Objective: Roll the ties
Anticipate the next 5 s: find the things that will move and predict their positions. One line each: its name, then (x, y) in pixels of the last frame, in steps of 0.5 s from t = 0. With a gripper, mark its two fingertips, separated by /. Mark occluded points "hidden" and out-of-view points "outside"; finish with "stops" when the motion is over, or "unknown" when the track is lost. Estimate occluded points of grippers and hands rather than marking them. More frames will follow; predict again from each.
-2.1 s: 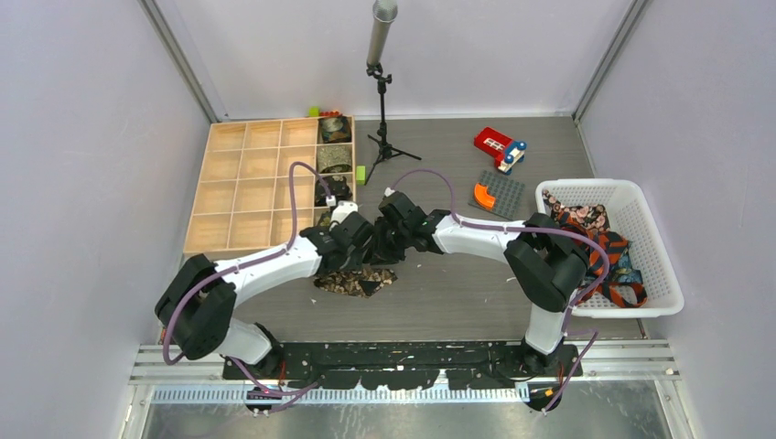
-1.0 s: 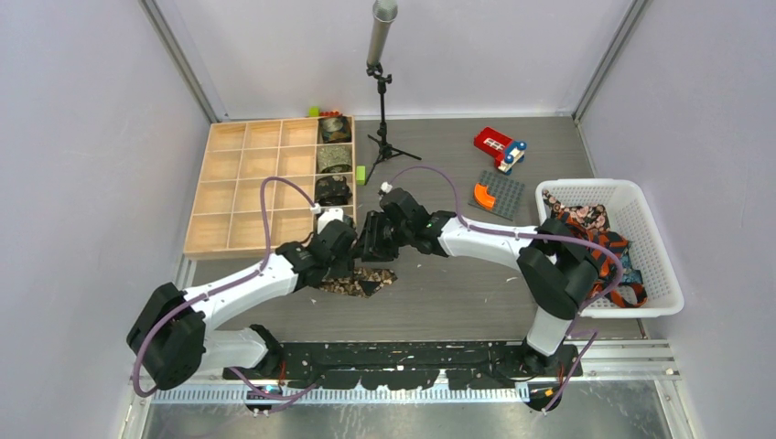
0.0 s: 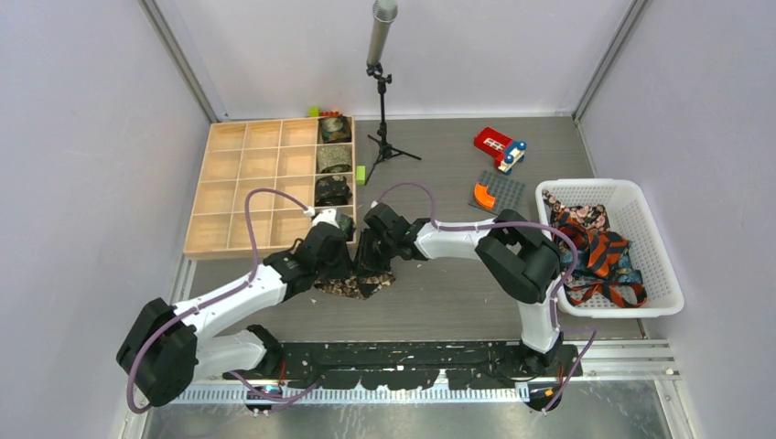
brown floral tie: (352, 283) (350, 282) (349, 281) (348, 281) (347, 281) (347, 282) (349, 282) (347, 281) (339, 280) (335, 278) (331, 278)
robot's left gripper: (347, 265)/(352, 264) (315, 258)/(338, 253) (311, 278)/(333, 271) (314, 281)/(336, 273) (307, 277)/(331, 269) (314, 272)/(337, 266) (325, 269)/(332, 266) (320, 269)/(327, 266) (316, 274)/(323, 270) (315, 275)/(322, 271) (305, 276)/(313, 272)

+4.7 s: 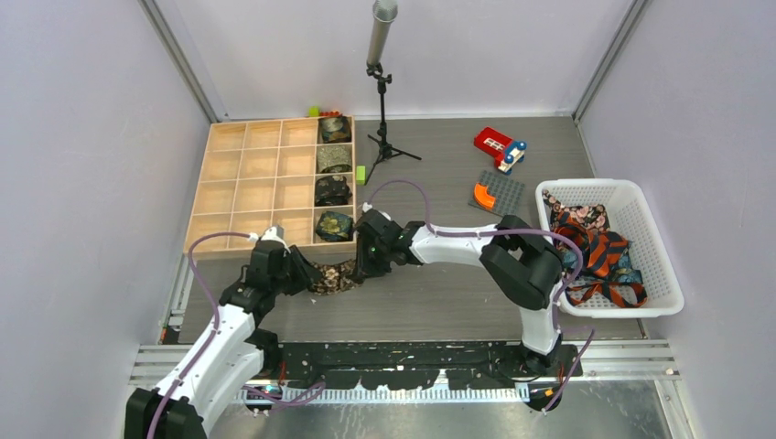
brown floral tie: (333, 278) (329, 279) (331, 276) (333, 274) (334, 274) (336, 274) (339, 274) (343, 273) (348, 272) (353, 271) (359, 269)
robot's left gripper: (312, 277)/(319, 273) (303, 277)/(312, 273) (305, 272)/(315, 270) (311, 266)/(320, 267) (321, 264)/(329, 266) (322, 264)/(330, 268) (330, 261)/(348, 268) (329, 260)/(353, 268) (342, 258)/(354, 262) (348, 253)/(355, 256) (352, 255)/(366, 262)
robot's right gripper: (355, 275)/(361, 276) (334, 270)/(341, 270) (344, 269)/(348, 270) (367, 262)/(372, 263) (390, 266)/(395, 268) (420, 246)/(425, 249) (427, 249)/(432, 251) (425, 248)/(431, 251) (424, 247)/(429, 250) (431, 253)/(436, 255) (443, 252)/(448, 255)

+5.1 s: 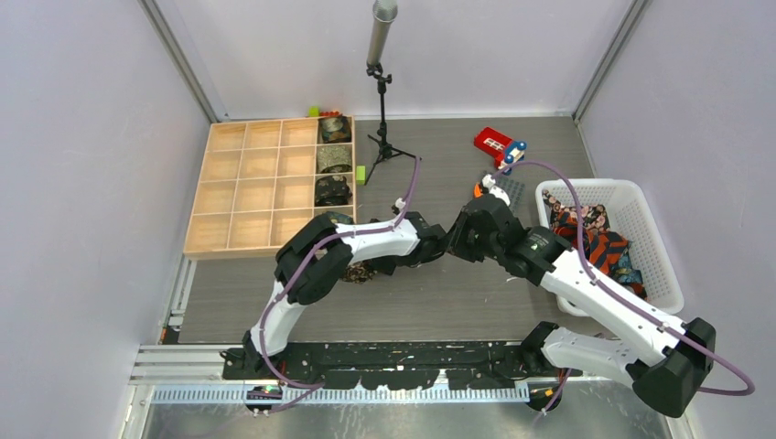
robot's left gripper: (351, 253)/(369, 263) (352, 249)/(377, 261) (342, 245)/(373, 249) (327, 264)/(343, 263) (350, 259)/(361, 258) (359, 259)/(365, 259) (359, 262)/(364, 262) (364, 256)/(372, 254) (353, 260)/(360, 260) (361, 269)/(366, 269) (362, 269)/(367, 269)
robot's right gripper: (440, 244)/(446, 246) (438, 237)/(446, 240) (425, 236)/(440, 243) (386, 251)/(409, 260) (371, 257)/(393, 262) (366, 258)/(387, 263) (366, 259)/(383, 263) (367, 260)/(373, 262) (367, 259)/(372, 261) (364, 258)/(380, 262) (373, 259)/(395, 259)

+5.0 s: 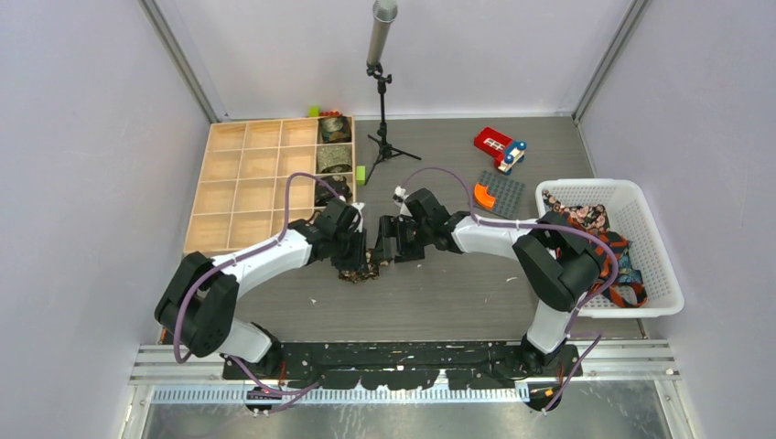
brown floral tie: (360, 268) (361, 268) (358, 268) (354, 268) (353, 268) (350, 266) (350, 265) (349, 261) (339, 244) (322, 228) (306, 229)
robot's left gripper: (362, 269)/(367, 269) (363, 269)/(367, 269) (363, 269)/(367, 269) (361, 268)/(369, 268) (328, 257)/(352, 257) (319, 274)/(347, 268) (338, 270)/(350, 264) (345, 265)/(349, 262) (336, 250)/(341, 247) (305, 223)/(311, 219) (288, 227)/(294, 223)
robot's right gripper: (372, 259)/(395, 260) (367, 255)/(389, 253) (368, 262)/(380, 263) (365, 261)/(368, 262) (364, 261)/(366, 262) (363, 263)/(365, 263) (363, 263)/(365, 264) (362, 262)/(364, 262) (350, 248)/(353, 249) (320, 217)/(322, 218) (302, 221)/(304, 222)

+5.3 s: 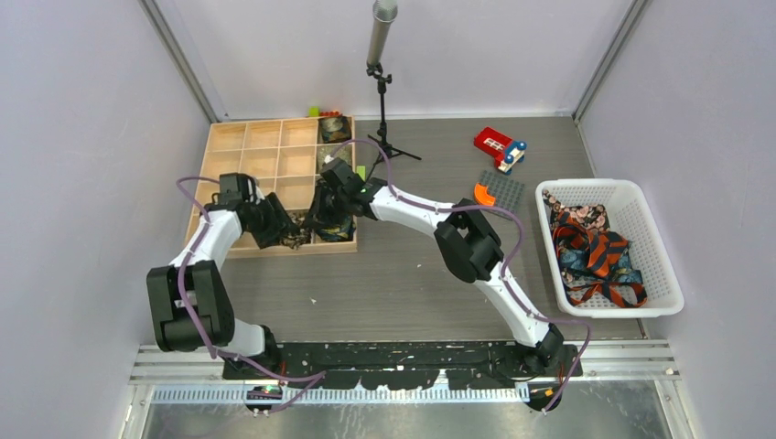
robot's left gripper: (283, 241)/(299, 229) (260, 240)/(285, 223) (264, 246)/(285, 232) (278, 255)/(292, 246) (275, 257)/(289, 249) (273, 255)/(288, 247) (266, 253)/(282, 244) (250, 238)/(273, 224) (241, 249)/(276, 231) (257, 254)/(291, 241) (256, 260)/(290, 245)
robot's right gripper: (303, 228)/(306, 229) (304, 234)/(307, 235) (311, 235)/(313, 236) (309, 231)/(311, 232) (308, 233)/(310, 233) (307, 233)/(310, 234) (298, 230)/(312, 235) (302, 229)/(322, 233) (318, 215)/(341, 213) (414, 238)/(441, 232) (431, 247)/(461, 240)

